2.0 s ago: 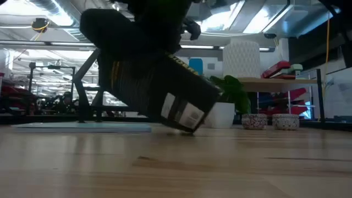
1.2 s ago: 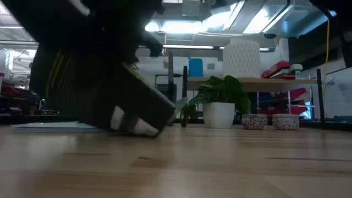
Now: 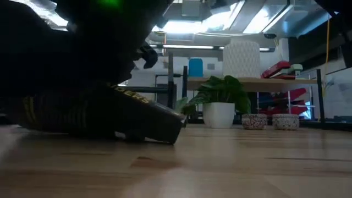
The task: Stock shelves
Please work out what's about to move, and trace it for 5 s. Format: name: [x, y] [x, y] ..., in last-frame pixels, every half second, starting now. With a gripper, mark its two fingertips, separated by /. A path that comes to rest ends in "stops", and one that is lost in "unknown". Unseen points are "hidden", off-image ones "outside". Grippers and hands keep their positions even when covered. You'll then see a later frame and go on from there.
black paperback book: [91, 110] [105, 97] [117, 55] [120, 63] [122, 67] [129, 71] [140, 75] [147, 69] [139, 49] [126, 35] [132, 27]
left gripper: [74, 92]/[80, 84] [69, 77]/[77, 69] [88, 14]/[92, 8] [80, 11]/[88, 3] outside [25, 28]/[39, 16] [31, 54]/[62, 22] [68, 48]/[88, 20] [74, 45]/[88, 19] [72, 37]/[81, 19] [85, 17]/[90, 8]
right gripper: [91, 102]/[99, 96] [93, 91]/[102, 85] [105, 34]/[111, 32] [109, 44]/[115, 42] [111, 52]/[118, 50] [114, 56]/[121, 54] [125, 62]/[132, 59] [131, 54]/[137, 52] [121, 32]/[127, 30] [108, 14]/[116, 11] outside

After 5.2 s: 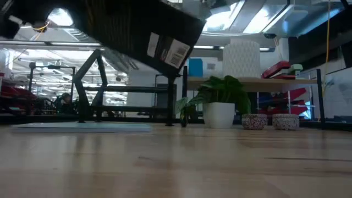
black paperback book: [137, 23] [129, 2] hidden [142, 7] [134, 21] [139, 12] [144, 3] [149, 1] [155, 1] hidden [157, 0]
left gripper: [93, 8]/[96, 3] outside outside outside [127, 15]/[131, 13] outside outside outside outside outside outside

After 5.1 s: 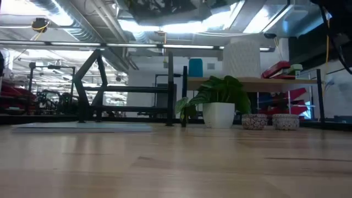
black paperback book: [157, 0] [160, 0] [165, 2] [167, 5] [182, 2] [193, 0] [195, 0] hidden [183, 10] [143, 35] [115, 60]

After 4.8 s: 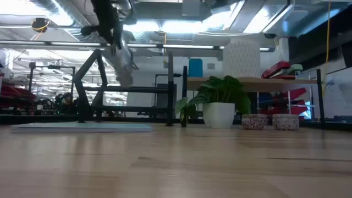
black paperback book: [119, 51] [108, 74] [103, 78] stops
left gripper: [113, 51]/[120, 50] [105, 69]/[111, 69] [100, 71]/[106, 71] [99, 71]/[105, 72] [98, 71]/[104, 72] [102, 56]/[109, 56] [107, 37]/[116, 37] [118, 40]/[128, 38] [97, 33]/[109, 29] outside outside

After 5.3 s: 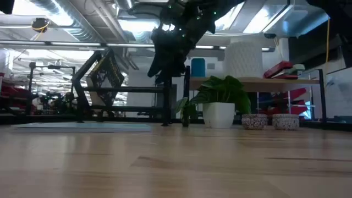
thin light blue book: [83, 127] [83, 127] [83, 127] [83, 127] [82, 127] [82, 129] [84, 130] [73, 128] [64, 117] [92, 63] [121, 44]
left gripper: outside outside outside [54, 86]/[59, 84] [51, 117]/[59, 115] [27, 88]/[51, 89] [39, 118]/[51, 118] [45, 125]/[57, 119] [60, 113]/[71, 106] [94, 57]/[102, 54] [119, 39]/[124, 38]
right gripper: [149, 76]/[156, 83] [142, 57]/[158, 63] [137, 39]/[155, 50] [133, 60]/[141, 83] [122, 82]/[139, 102] [158, 102]/[168, 112] [129, 113]/[145, 130] [123, 116]/[142, 133] [127, 118]/[145, 134] [169, 81]/[179, 91] [197, 56]/[201, 62]

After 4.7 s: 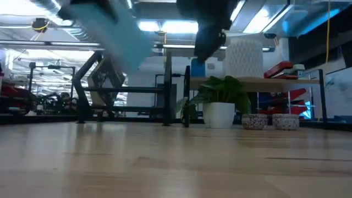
thin light blue book: [113, 32] [126, 52] [124, 68] [117, 76] [113, 78] stops
left gripper: [112, 26]/[117, 23] [124, 48]/[129, 47] [122, 66]/[127, 66] [115, 68]/[120, 68] [111, 65]/[117, 65] [107, 53]/[115, 54] [105, 47]/[111, 46] outside outside outside [137, 31]/[144, 22]
right gripper: [196, 56]/[200, 63] [198, 56]/[201, 61] [198, 56]/[201, 60] [197, 57]/[200, 60] [196, 57]/[199, 60] [194, 56]/[196, 59] [191, 55]/[194, 57] outside outside outside [251, 33]/[254, 35]

